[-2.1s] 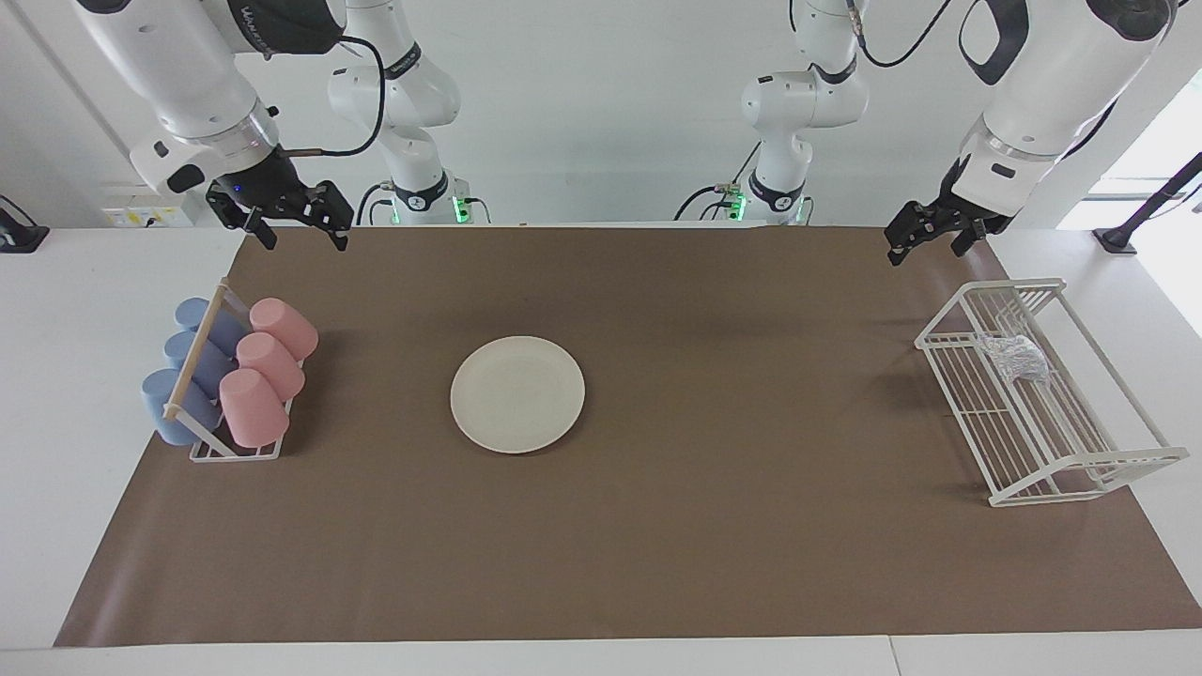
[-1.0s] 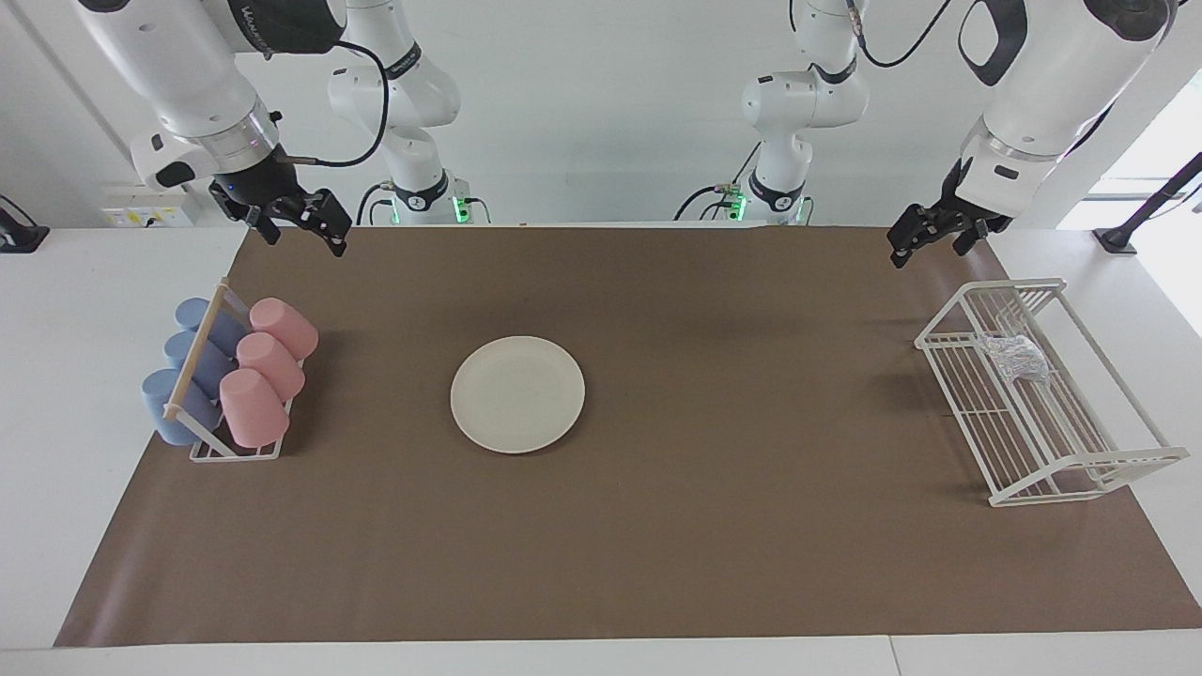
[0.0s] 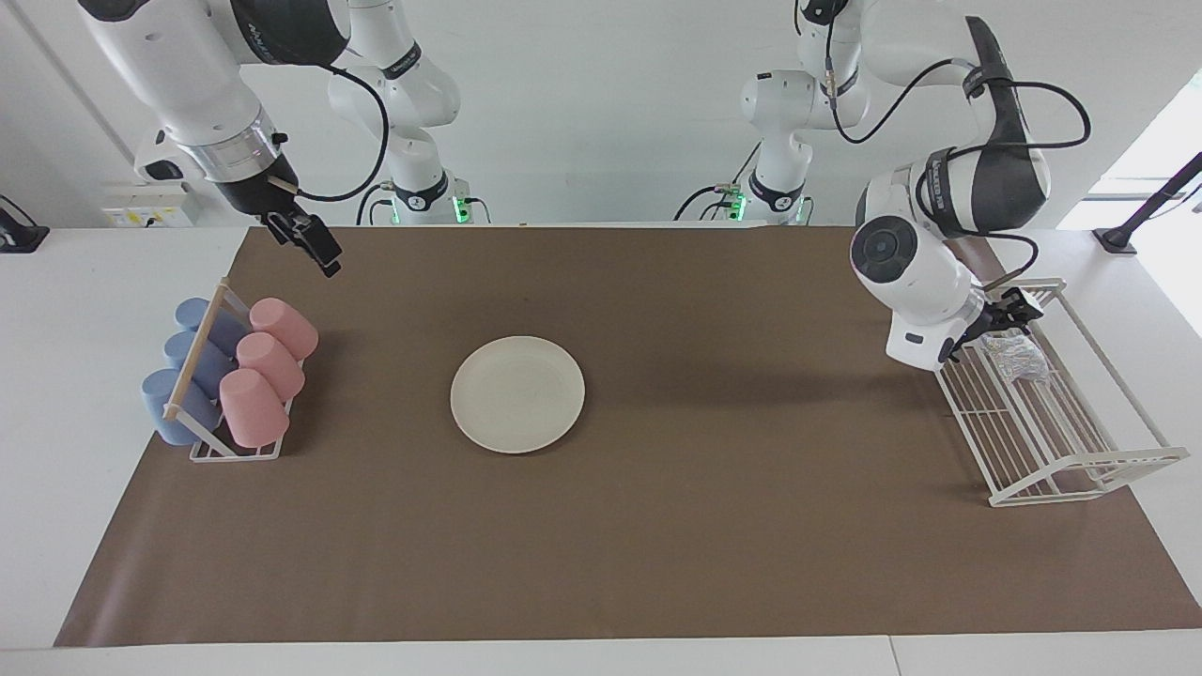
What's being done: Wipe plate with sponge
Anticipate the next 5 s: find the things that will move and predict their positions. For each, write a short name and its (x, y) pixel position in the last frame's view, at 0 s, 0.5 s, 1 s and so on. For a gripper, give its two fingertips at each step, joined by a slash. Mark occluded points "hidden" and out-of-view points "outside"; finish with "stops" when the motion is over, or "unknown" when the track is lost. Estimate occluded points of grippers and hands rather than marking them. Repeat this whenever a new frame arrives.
silver mesh sponge: (1016, 357) hidden (1016, 357) (1016, 357) (1016, 357) (1016, 357) (953, 335) (841, 296) (784, 268) (714, 230) (653, 205)
robot's left gripper: (979, 379)/(1042, 354) (1000, 393)/(1064, 367) (996, 389)/(1051, 366) (981, 386)/(1034, 362) (1002, 379)/(1024, 368) (1008, 370)/(1012, 368) (914, 325)/(917, 323) (845, 300)/(847, 299) (795, 274)/(796, 274) (728, 236)/(728, 238) (663, 208)/(663, 211)
robot's right gripper: (290, 239)/(331, 273) (327, 229)/(352, 269) (349, 226)/(371, 268) (438, 202)/(450, 247) (467, 197)/(478, 240) (470, 197)/(485, 239) (473, 202)/(492, 242) (520, 205)/(539, 240) (527, 204)/(547, 240) (525, 212)/(544, 249) (582, 208)/(605, 252)

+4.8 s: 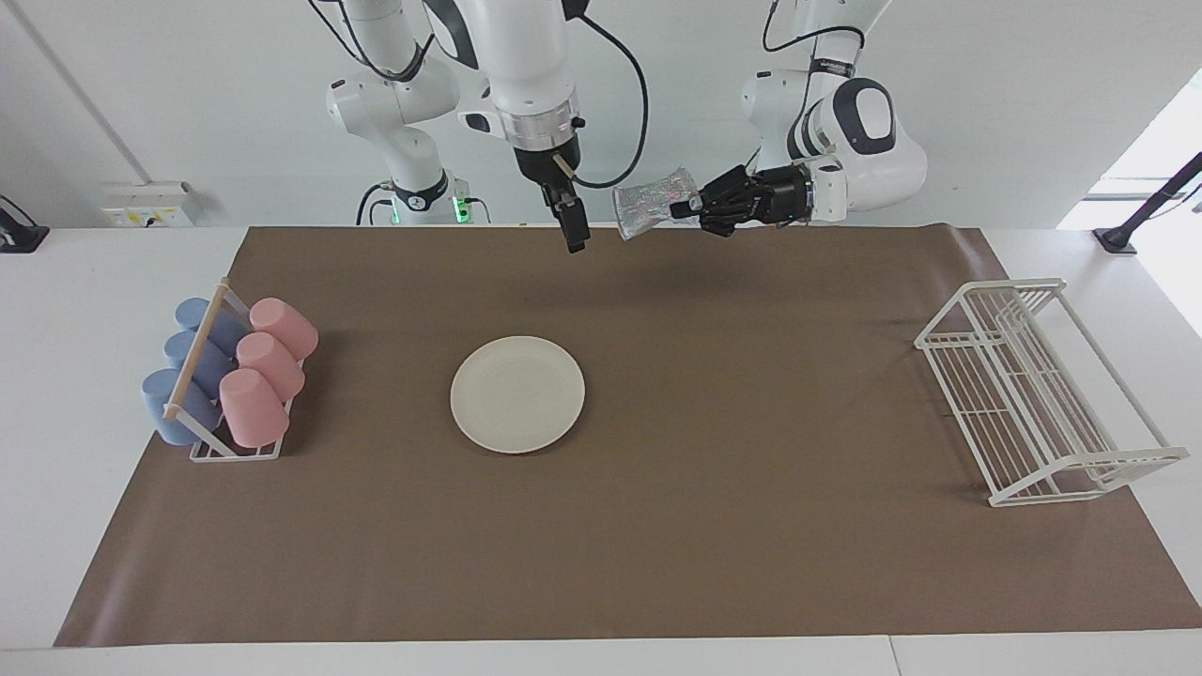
silver mesh sponge: (655, 203) (650, 207) (647, 209) (646, 211) (645, 219) (643, 225) (637, 229) (517, 283) (444, 331) (485, 359) (514, 382)
robot's left gripper: (676, 212)/(675, 214) (663, 216)/(663, 219) (664, 216)/(664, 219) (667, 217)/(667, 220) (669, 218)/(668, 221) (669, 219)/(668, 221) (673, 210)/(668, 230) (685, 198)/(673, 237) (674, 217)/(678, 250) (698, 245)/(717, 268) (735, 285)/(774, 301)
robot's right gripper: (552, 208)/(574, 251) (593, 190)/(612, 237) (635, 183)/(650, 227) (642, 197)/(655, 241) (644, 213)/(652, 244) (644, 229)/(646, 235) (633, 238)/(634, 243) (505, 299)/(508, 304) (416, 344)/(420, 347) (497, 371)/(501, 374) (512, 392)/(515, 396)

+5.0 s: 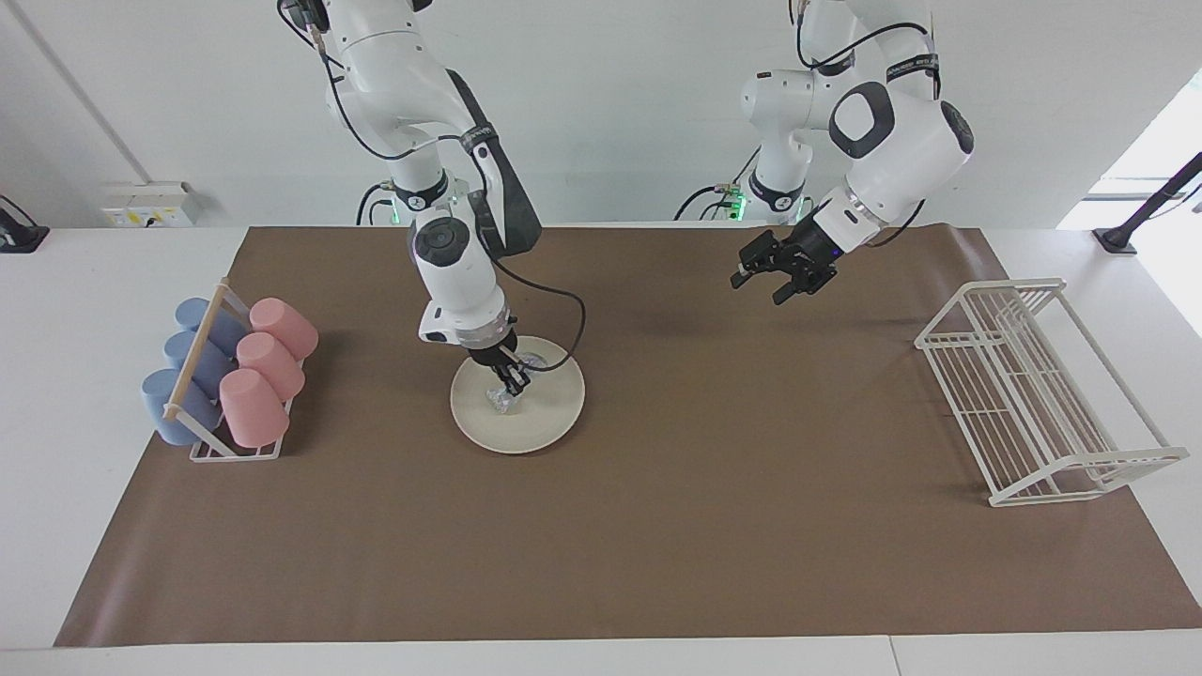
silver mesh sponge: (515, 381) (504, 390) (530, 378) (525, 382) (503, 393) (527, 383) (552, 356) (552, 320) (563, 277) (588, 250) (598, 245)
robot's left gripper: (735, 284)/(773, 300) (741, 291)/(780, 302) (743, 292)/(781, 302) (743, 292)/(781, 302) (753, 295)/(791, 304) (753, 296)/(790, 304) (750, 295)/(787, 303) (742, 295)/(778, 301) (707, 271)/(728, 287) (703, 228)/(711, 260) (636, 202)/(648, 238)
robot's right gripper: (512, 392)/(515, 395) (497, 398)/(501, 401) (511, 395)/(515, 398) (538, 383)/(542, 386) (483, 409)/(487, 412) (531, 391)/(534, 394) (548, 383)/(551, 386) (548, 340)/(551, 344) (564, 274)/(566, 278) (586, 257)/(587, 262) (594, 256)/(595, 261)

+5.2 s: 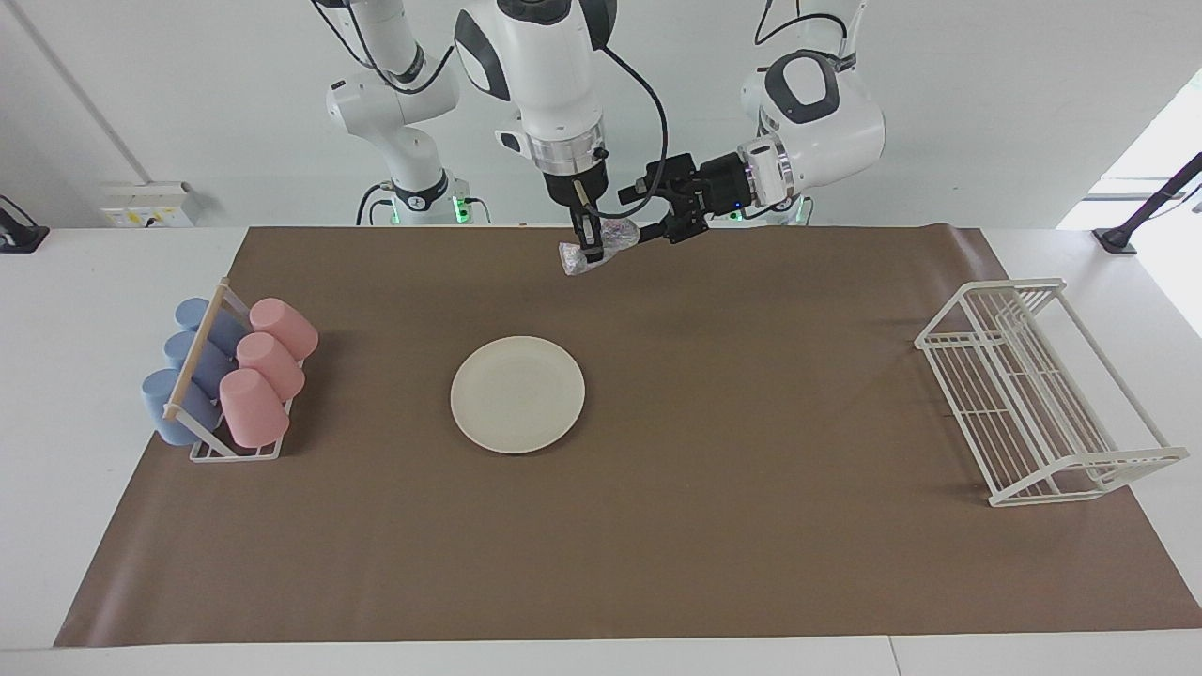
silver mesh sponge: (599, 246) (599, 247) (600, 249) (602, 253) (611, 262) (635, 277) (669, 298) (732, 307) (781, 301) (844, 289) (920, 289)
robot's left gripper: (623, 198)/(637, 235) (607, 207)/(620, 236) (614, 228)/(616, 232) (615, 229)/(616, 231) (622, 234)/(623, 236) (649, 265)/(650, 266) (673, 278)/(675, 279) (729, 284)/(732, 283) (788, 276)/(791, 275) (839, 267)/(842, 265) (893, 270)/(896, 267)
robot's right gripper: (594, 257)/(595, 262) (594, 258)/(595, 263) (594, 258)/(595, 263) (591, 245)/(596, 272) (536, 246)/(561, 284) (407, 269)/(454, 292) (337, 269)/(402, 271) (294, 264)/(362, 258) (276, 250)/(344, 250) (259, 254)/(324, 257) (270, 256)/(336, 257)

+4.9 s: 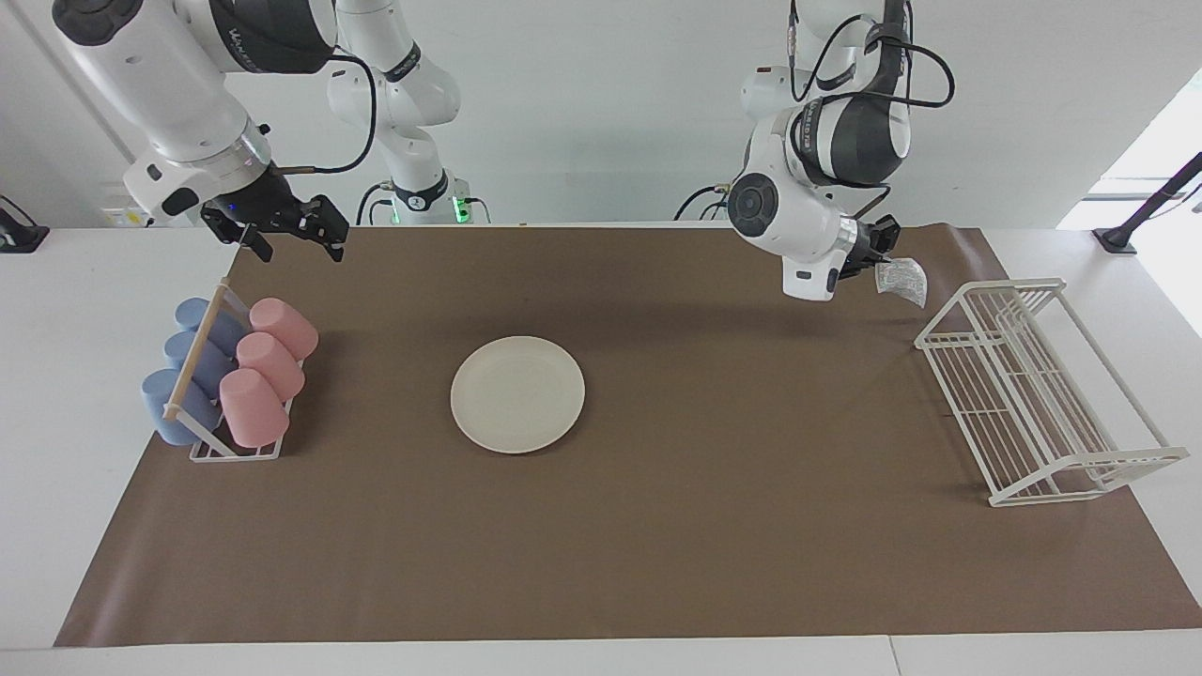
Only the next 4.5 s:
silver mesh sponge: (900, 280) (969, 312) (1008, 340) (1017, 354) stops
robot's left gripper: (879, 262)/(882, 260) (940, 299)/(943, 296) (983, 330)/(985, 327) (993, 345)/(995, 343) (988, 347)/(993, 342) (970, 364)/(1006, 325) (958, 369)/(1000, 325) (939, 340)/(986, 298) (913, 292)/(966, 269) (907, 250)/(960, 238)

